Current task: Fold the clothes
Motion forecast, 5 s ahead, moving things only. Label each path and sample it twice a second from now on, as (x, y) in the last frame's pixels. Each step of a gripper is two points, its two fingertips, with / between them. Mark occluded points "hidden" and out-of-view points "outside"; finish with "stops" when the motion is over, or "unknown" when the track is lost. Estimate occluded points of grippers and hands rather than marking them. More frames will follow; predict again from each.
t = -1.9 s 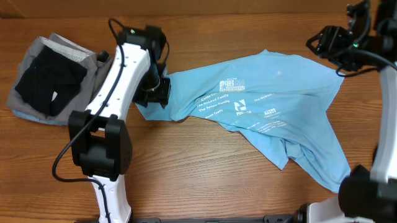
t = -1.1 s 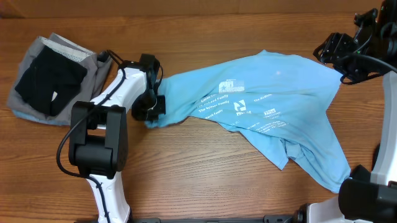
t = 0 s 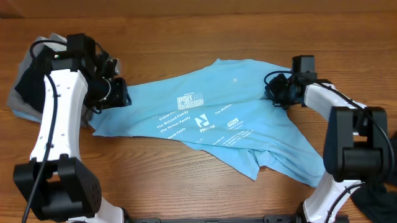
light blue t-shirt: (227, 116) (223, 118) (223, 119) (223, 119) (198, 111) (184, 110) (187, 108) (216, 103) (224, 100) (216, 98) (208, 96)
robot's left gripper: (120, 104)/(131, 102) (141, 98)/(153, 99) (176, 84)/(183, 86) (195, 89)/(195, 89) (132, 93)/(132, 93) (109, 64)/(114, 64) (129, 70)/(133, 70) (155, 60)/(166, 62) (181, 69)/(187, 71) (162, 71)/(162, 71) (122, 59)/(123, 59)
robot's right gripper: (265, 92)/(265, 92) (225, 71)/(225, 71) (266, 37)/(271, 43) (291, 50)/(297, 56) (299, 67)/(308, 73) (270, 114)/(272, 115) (282, 112)/(282, 112) (340, 85)/(344, 92) (338, 50)/(345, 60) (304, 62)/(316, 71) (287, 97)/(298, 104)

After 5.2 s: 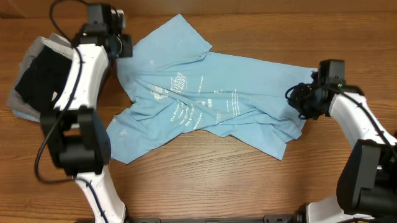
light blue t-shirt: (205, 95) (206, 94) (206, 94) (206, 93) (205, 91) (198, 92) (189, 93) (184, 93) (189, 92) (194, 91) (195, 91)
robot's left gripper: (119, 44)/(124, 44) (115, 43)/(124, 43) (128, 56)/(141, 57) (134, 100)/(146, 100) (148, 124)/(148, 124) (110, 119)/(110, 119) (116, 120)/(116, 120) (113, 101)/(119, 99) (122, 95)/(129, 93) (125, 95)/(134, 94) (124, 96)/(133, 94)
robot's right gripper: (289, 102)/(293, 105) (292, 87)/(293, 88) (314, 46)/(324, 59) (328, 49)/(341, 64) (302, 81)/(316, 92) (259, 143)/(273, 150) (272, 118)/(274, 119) (268, 96)/(269, 97) (304, 50)/(311, 58) (295, 81)/(302, 87) (263, 135)/(263, 135)

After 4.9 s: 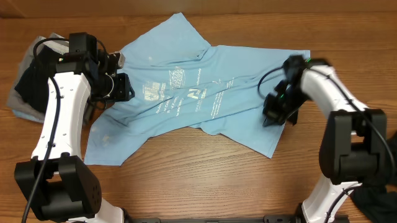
light blue t-shirt: (195, 91) (195, 91) (195, 91) (199, 99) (208, 105) (211, 107) (208, 109) (200, 115) (195, 118) (203, 121) (211, 123)
robot's left gripper: (124, 96)/(133, 94) (124, 96)/(133, 95) (124, 98)/(134, 96) (124, 98)/(134, 96) (123, 98)/(135, 97) (142, 112)/(148, 112) (149, 139)/(149, 139) (125, 167)/(125, 167) (133, 129)/(140, 126) (145, 101)/(154, 100) (133, 109)/(144, 107)
robot's right gripper: (263, 128)/(264, 128) (266, 131)/(266, 131) (256, 147)/(274, 157) (279, 164)/(279, 164) (319, 162)/(324, 168) (305, 127)/(316, 138) (286, 107)/(292, 117) (278, 97)/(288, 103) (282, 116)/(282, 116) (310, 130)/(315, 134) (295, 98)/(305, 106)

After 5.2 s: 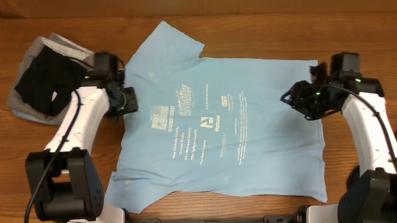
light blue t-shirt: (215, 125) (215, 125) (215, 125) (216, 125) (208, 127) (202, 128) (210, 127) (248, 121) stops
robot's left gripper: (120, 109)/(131, 106) (131, 121)/(137, 119) (134, 120)/(134, 120) (145, 117)/(147, 117) (98, 127)/(104, 125) (111, 116)/(116, 114) (116, 96)/(123, 94) (114, 94)/(125, 92) (153, 102)/(154, 102) (155, 94)/(155, 94) (129, 52)/(130, 52)
robot's right gripper: (279, 100)/(290, 106) (271, 101)/(281, 106) (271, 101)/(282, 106) (271, 101)/(282, 106) (271, 101)/(282, 106) (282, 105)/(284, 106) (290, 109)/(292, 111) (335, 104)/(338, 110) (334, 79)/(338, 86) (297, 81)/(303, 87) (265, 93)/(275, 97)

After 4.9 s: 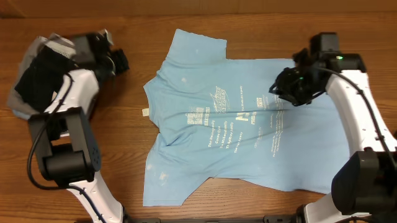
light blue t-shirt: (248, 121) (248, 121) (247, 120) (240, 118) (240, 118) (241, 119) (243, 119) (243, 119) (243, 119) (243, 119) (223, 125)
robot's left gripper: (127, 58)/(127, 57) (164, 92)/(164, 92) (161, 91)/(161, 91) (138, 58)/(143, 57) (142, 95)/(146, 95) (148, 129)/(151, 129) (149, 144)/(151, 143) (142, 147)/(142, 147) (133, 134)/(140, 132) (155, 146)/(155, 146) (122, 154)/(122, 154)
robot's right gripper: (269, 92)/(278, 96) (264, 102)/(274, 106) (264, 102)/(274, 106) (266, 100)/(281, 106) (286, 108)/(295, 113) (287, 115)/(293, 118) (297, 115)/(305, 123) (302, 110)/(311, 118) stops

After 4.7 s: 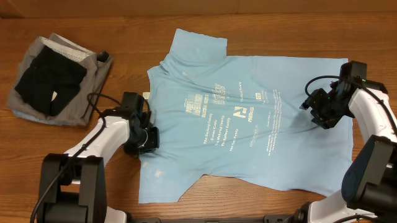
light blue t-shirt: (243, 119) (210, 128) (210, 128) (210, 128) (210, 128) (204, 124) (199, 120) stops
robot's left gripper: (153, 149)/(153, 149) (111, 160)/(111, 160) (113, 137)/(117, 135) (132, 103)/(136, 103) (155, 77)/(155, 77) (143, 74)/(143, 74) (126, 79)/(130, 78) (113, 59)/(121, 58) (114, 75)/(126, 73) (127, 91)/(138, 89) (128, 95)/(139, 93)
robot's right gripper: (300, 108)/(312, 120) (298, 108)/(310, 119) (297, 104)/(301, 107) (306, 97)/(313, 105) (308, 78)/(316, 88) (301, 89)/(313, 98) (298, 92)/(307, 99) (304, 112)/(306, 113) (321, 104)/(326, 110) (302, 123)/(308, 128) (312, 123)/(315, 127)

